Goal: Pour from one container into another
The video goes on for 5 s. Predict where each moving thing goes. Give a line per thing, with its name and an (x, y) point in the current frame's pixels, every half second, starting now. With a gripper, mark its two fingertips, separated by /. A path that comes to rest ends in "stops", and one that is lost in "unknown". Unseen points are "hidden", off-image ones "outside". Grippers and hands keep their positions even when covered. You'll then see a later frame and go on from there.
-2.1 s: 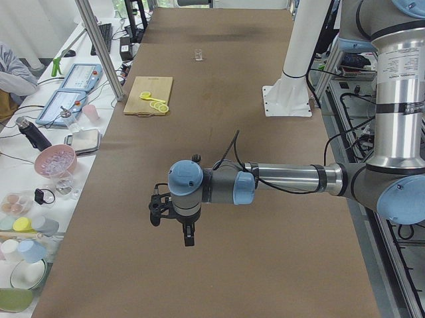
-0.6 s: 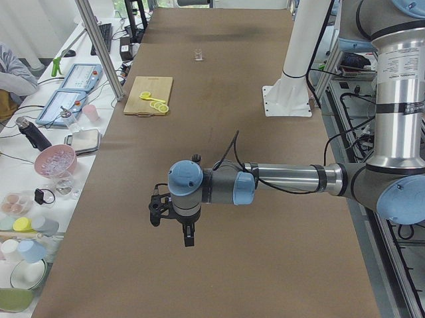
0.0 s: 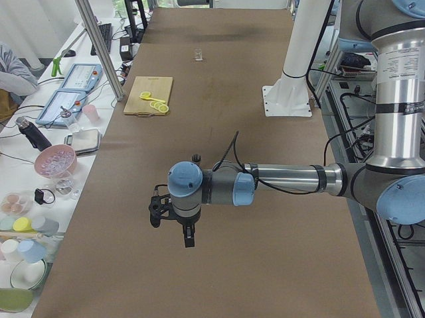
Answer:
robot's left gripper: (190, 242)/(189, 216) (190, 242)/(189, 217) (190, 242)/(189, 217) (189, 242)/(188, 217) (190, 243)/(189, 217) (190, 243)/(189, 217) (190, 244)/(189, 219) (189, 250)/(189, 224) (173, 268)/(177, 241) (148, 264)/(157, 238) (129, 251)/(142, 228)
robot's right gripper: (208, 4)/outside (209, 4)/outside (209, 4)/outside (209, 4)/outside (208, 4)/outside (208, 3)/outside (202, 4)/outside (199, 10)/(197, 6) (201, 18)/(196, 15) (205, 28)/(197, 25) (207, 33)/(196, 29)

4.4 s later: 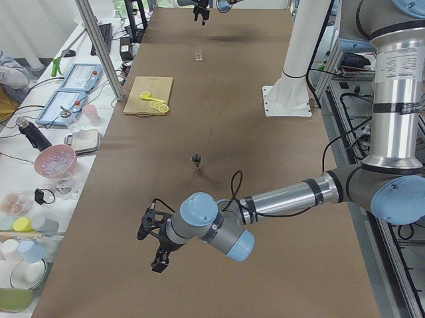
robot's left gripper: (154, 265)/(162, 239) (132, 254)/(145, 230) (122, 237)/(134, 214) (145, 205)/(152, 184) (187, 192)/(189, 173) (204, 189)/(205, 172) (210, 181)/(211, 165) (216, 176)/(218, 161) (222, 176)/(226, 161) (225, 180)/(228, 168) (225, 179)/(229, 166)
robot's right gripper: (204, 27)/(196, 23) (207, 32)/(197, 29) (207, 36)/(196, 33) (205, 40)/(194, 39) (207, 44)/(196, 44) (205, 47)/(193, 46) (200, 48)/(188, 46) (204, 50)/(192, 50) (205, 52)/(193, 52) (206, 53)/(194, 53) (207, 56)/(196, 56)

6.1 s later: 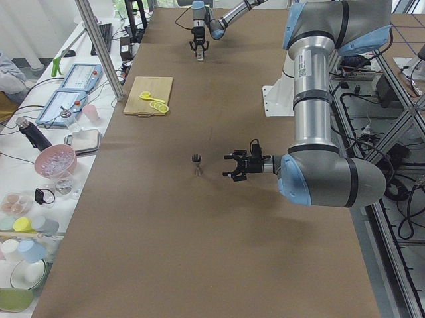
small clear glass cup: (200, 55) (194, 50) (190, 44) (186, 39) (186, 37) (187, 35) (187, 33) (189, 32) (192, 32) (194, 31) (196, 35)
steel jigger: (197, 165) (197, 165) (197, 165) (197, 164) (197, 155) (197, 147) (197, 138) (199, 120) (201, 102) (202, 84) (202, 76)
robot's left gripper: (221, 174)/(222, 158) (210, 169)/(210, 154) (202, 170)/(200, 156) (198, 172)/(196, 161) (197, 172)/(195, 164) (195, 162)/(195, 159) (195, 140)/(195, 137) (198, 113)/(198, 110) (200, 98)/(200, 96) (201, 85)/(202, 83) (200, 78)/(201, 77)
robot's right gripper: (204, 58)/(198, 58) (199, 55)/(192, 54) (193, 48)/(186, 47) (191, 41)/(184, 40) (191, 40)/(184, 39) (191, 39)/(184, 38) (193, 36)/(186, 35) (197, 33)/(190, 32) (199, 32)/(192, 31) (200, 35)/(192, 34) (202, 37)/(194, 37)

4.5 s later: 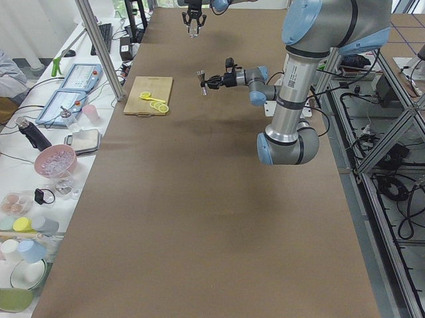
small clear glass cup: (194, 31) (196, 35) (197, 38) (197, 40) (196, 41) (193, 43) (190, 45) (189, 47) (188, 48) (186, 47) (184, 47)
steel jigger: (203, 83) (202, 75) (197, 72) (193, 70) (192, 68) (191, 67) (191, 67) (191, 68) stops
robot's left gripper: (201, 84)/(202, 82) (200, 77)/(201, 76) (198, 72)/(199, 71) (189, 72)/(191, 71) (189, 69)/(190, 68) (189, 70)/(191, 68) (189, 70)/(191, 69) (189, 70)/(190, 69) stops
robot's right gripper: (200, 35)/(192, 34) (202, 37)/(194, 37) (205, 41)/(197, 41) (204, 43)/(196, 42) (204, 43)/(196, 43) (201, 44)/(193, 44) (197, 47)/(188, 47) (196, 48)/(188, 48) (197, 50)/(189, 50) (194, 50)/(186, 50) (192, 48)/(183, 48)

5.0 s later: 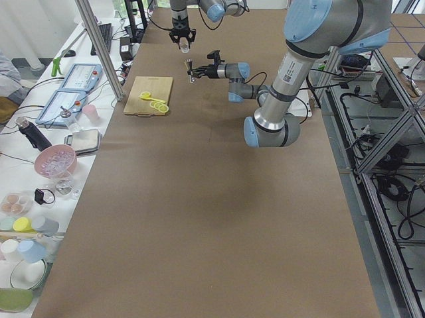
small clear glass cup: (184, 47) (182, 49) (183, 51) (185, 51) (185, 52) (186, 52) (185, 52) (183, 50) (187, 45) (190, 38) (194, 32)
steel jigger: (190, 71) (189, 71) (188, 72) (187, 71) (186, 71) (186, 71) (185, 71) (185, 71) (181, 72) (177, 74) (172, 76)
robot's left gripper: (188, 73)/(190, 72) (188, 74)/(189, 73) (187, 74)/(188, 72) (186, 74)/(188, 72) (185, 73)/(187, 72) (184, 73)/(185, 72) (183, 73)/(185, 72) (183, 73)/(185, 72) (182, 73)/(183, 72) (177, 75)/(179, 74) (170, 78)/(172, 77)
robot's right gripper: (192, 48)/(184, 48) (190, 51)/(182, 51) (192, 52)/(183, 53) (193, 50)/(184, 52) (195, 52)/(187, 54) (195, 51)/(187, 53) (194, 51)/(186, 53) (192, 51)/(184, 53) (191, 44)/(183, 45) (197, 36)/(189, 37) (202, 35)/(194, 35)

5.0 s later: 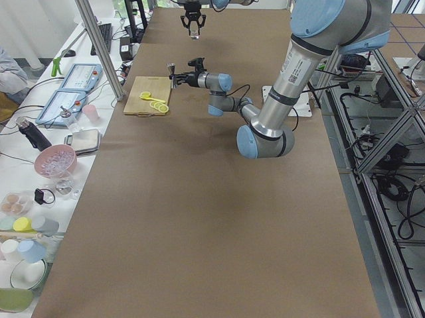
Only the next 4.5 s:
small clear glass cup: (194, 32) (194, 30) (192, 33) (189, 39) (186, 44) (187, 45) (189, 47) stops
steel jigger: (173, 76) (168, 85) (164, 101) (163, 120) (164, 137) (171, 149) (178, 160) (183, 164) (189, 168) (194, 171)
robot's left gripper: (170, 78)/(172, 77) (165, 86)/(167, 84) (160, 97)/(163, 96) (160, 123)/(163, 122) (161, 147)/(163, 144) (167, 157)/(168, 153) (179, 166)/(180, 163) (186, 171)/(186, 168) (189, 173)/(189, 170) (190, 176)/(190, 166)
robot's right gripper: (201, 35)/(193, 35) (203, 33)/(195, 34) (198, 34)/(191, 35) (192, 42)/(185, 42) (191, 48)/(185, 48) (193, 49)/(186, 50) (193, 50)/(187, 50) (194, 51)/(188, 51) stops

